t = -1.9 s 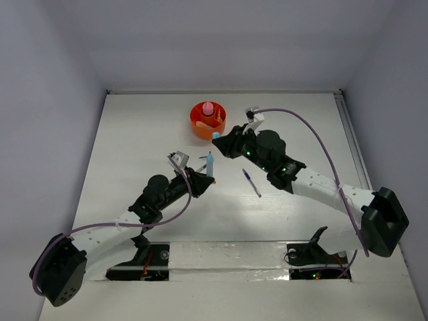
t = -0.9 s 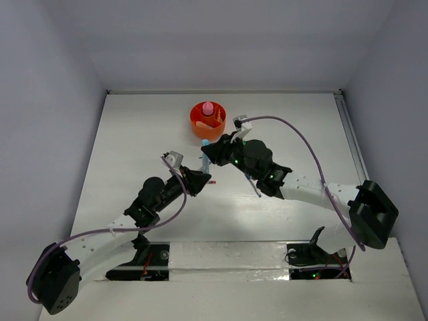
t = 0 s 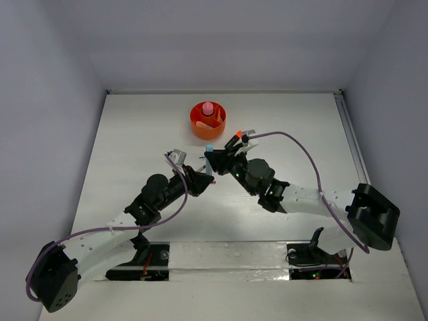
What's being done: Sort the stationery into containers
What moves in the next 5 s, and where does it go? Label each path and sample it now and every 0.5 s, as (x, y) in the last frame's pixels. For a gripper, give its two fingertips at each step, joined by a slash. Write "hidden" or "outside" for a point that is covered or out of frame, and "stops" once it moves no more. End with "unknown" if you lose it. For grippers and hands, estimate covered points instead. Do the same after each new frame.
light blue highlighter: (209, 162) (213, 168) (216, 167) (217, 163) (211, 151) (206, 139) (210, 152) (212, 160) (212, 162) (212, 164) (214, 169)
light blue highlighter cap: (209, 149) (215, 154) (219, 154) (219, 150) (214, 138) (208, 126) (213, 139) (216, 147) (215, 148) (213, 150) (214, 156)
robot's left gripper: (210, 174)/(212, 175) (213, 179)/(215, 180) (216, 180)/(219, 180) (220, 177)/(222, 178) (218, 175)/(220, 176) (203, 148)/(205, 149) (208, 167)/(210, 168) (210, 173)/(211, 175) (210, 174)/(211, 176) (213, 178)/(214, 179) (217, 182)/(218, 184)
robot's right gripper: (204, 154)/(208, 152) (210, 161)/(213, 160) (214, 161)/(217, 161) (217, 159)/(220, 159) (218, 159)/(221, 160) (212, 182)/(221, 179) (219, 156)/(230, 145) (210, 158)/(216, 146) (212, 150)/(213, 147) (208, 155)/(209, 151) (213, 162)/(214, 159)

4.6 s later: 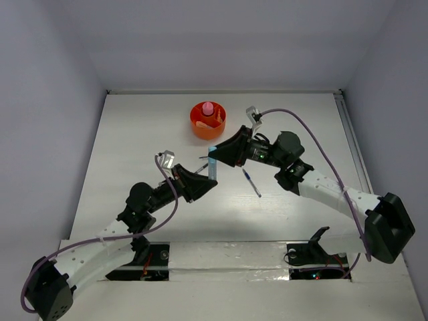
light blue highlighter: (212, 165) (215, 171) (218, 176) (220, 162) (218, 132) (218, 115) (221, 115) (224, 116) (225, 118) (228, 123) (233, 132)
light blue highlighter cap: (212, 151) (214, 157) (216, 163) (223, 148) (222, 118) (223, 103) (226, 103) (228, 103) (228, 102) hidden (236, 124)
robot's left gripper: (215, 178)/(216, 179) (218, 183)/(219, 184) (222, 188)/(224, 189) (213, 166)/(218, 172) (184, 162)/(198, 172) (187, 170)/(202, 177) (189, 168)/(203, 177) (189, 168)/(203, 177) (191, 168)/(205, 177) (187, 167)/(203, 174) (183, 165)/(200, 172)
robot's right gripper: (208, 156)/(209, 153) (213, 163)/(214, 160) (211, 173)/(212, 170) (218, 161)/(219, 159) (219, 114)/(221, 114) (222, 103)/(225, 104) (224, 99)/(228, 100) (227, 101)/(231, 101) (225, 101)/(230, 101) (218, 110)/(237, 109) (234, 122)/(244, 122)

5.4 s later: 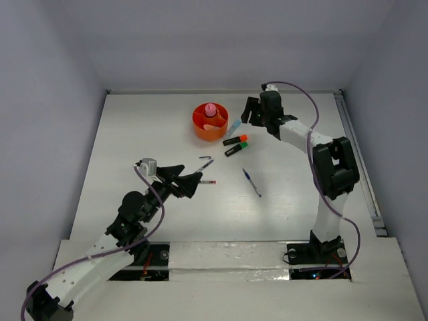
light blue highlighter: (232, 130) (232, 129) (233, 129) (235, 128) (238, 131) (237, 108) (219, 114) (216, 116) (215, 119) stops
light blue highlighter cap: (237, 124) (237, 124) (237, 124) hidden hidden (240, 94) (221, 102) (219, 104) (219, 109) (220, 114) (219, 114)
black highlighter with orange cap: (235, 140) (235, 140) (235, 140) (236, 141) (245, 145) stops
robot's right gripper: (241, 117)/(254, 119) (233, 123)/(248, 126) (232, 123)/(242, 125) (235, 122)/(242, 124) (239, 124)/(243, 125) (240, 95)/(243, 96) (220, 102)/(224, 102) (217, 102)/(221, 103) (216, 108)/(220, 108) (213, 113)/(226, 114) (215, 111)/(234, 113)

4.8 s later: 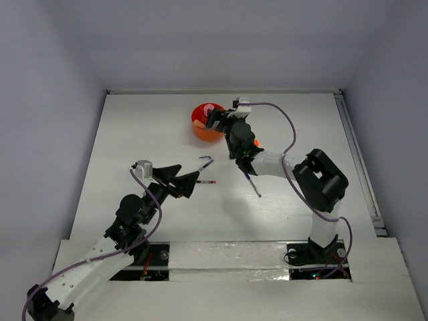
robot's left gripper: (180, 165)/(198, 171) (179, 165)/(197, 171) (180, 165)/(198, 171) (180, 166)/(198, 171) (181, 167)/(200, 171) (181, 168)/(200, 171) (182, 168)/(201, 172) (198, 164)/(214, 168) (242, 130)/(256, 136) (247, 133)/(259, 140) (242, 134)/(251, 139)
robot's right gripper: (210, 108)/(229, 108) (228, 123)/(244, 125) (223, 126)/(237, 128) (232, 116)/(246, 119) (245, 136)/(246, 136) (243, 145)/(256, 147) (237, 138)/(250, 140) (244, 126)/(258, 128) (285, 143)/(296, 147) (290, 155)/(300, 158) (284, 158)/(294, 161)

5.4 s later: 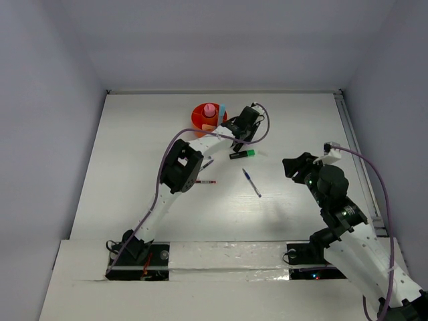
black highlighter with orange cap: (241, 142) hidden hidden hidden hidden hidden hidden hidden (197, 122) stops
robot's left gripper: (244, 136)/(248, 138) (246, 132)/(250, 134) (245, 87)/(250, 89) (184, 93)/(189, 93) (183, 92)/(188, 91) (188, 99)/(192, 98) (190, 104)/(194, 103) (188, 107)/(197, 104) (186, 98)/(198, 94) (243, 142)/(255, 151) (239, 150)/(251, 160)
robot's right gripper: (284, 158)/(294, 161) (282, 161)/(292, 163) (282, 160)/(291, 163) (279, 161)/(288, 163) (277, 162)/(286, 163) (275, 162)/(284, 163) (275, 161)/(284, 162) (275, 161)/(284, 161) (275, 161)/(284, 161) (280, 162)/(289, 164) (284, 163)/(293, 165)

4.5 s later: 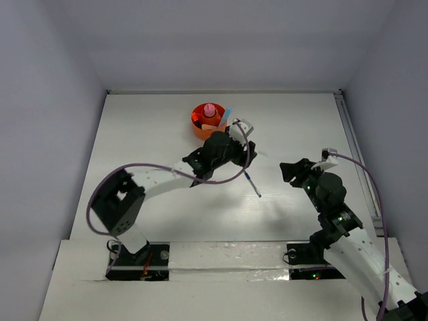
black highlighter with green cap: hidden (242, 154) (242, 154) (242, 145) (238, 114) (217, 110) (196, 106) (193, 108) (194, 111) hidden hidden
robot's left gripper: (244, 144)/(256, 153) (239, 149)/(252, 159) (241, 149)/(250, 158) (243, 148)/(246, 152) (231, 92)/(236, 94) (191, 99)/(196, 98) (189, 100)/(194, 98) (191, 106)/(195, 104) (191, 108)/(195, 106) (192, 110)/(199, 108) (179, 103)/(196, 96)
robot's right gripper: (281, 162)/(290, 164) (284, 163)/(293, 165) (283, 163)/(292, 165) (283, 163)/(292, 165) (282, 164)/(291, 166) (281, 164)/(290, 166) (280, 162)/(288, 164) (278, 162)/(286, 163) (275, 163)/(283, 164) (275, 163)/(283, 163) (265, 166)/(282, 167)

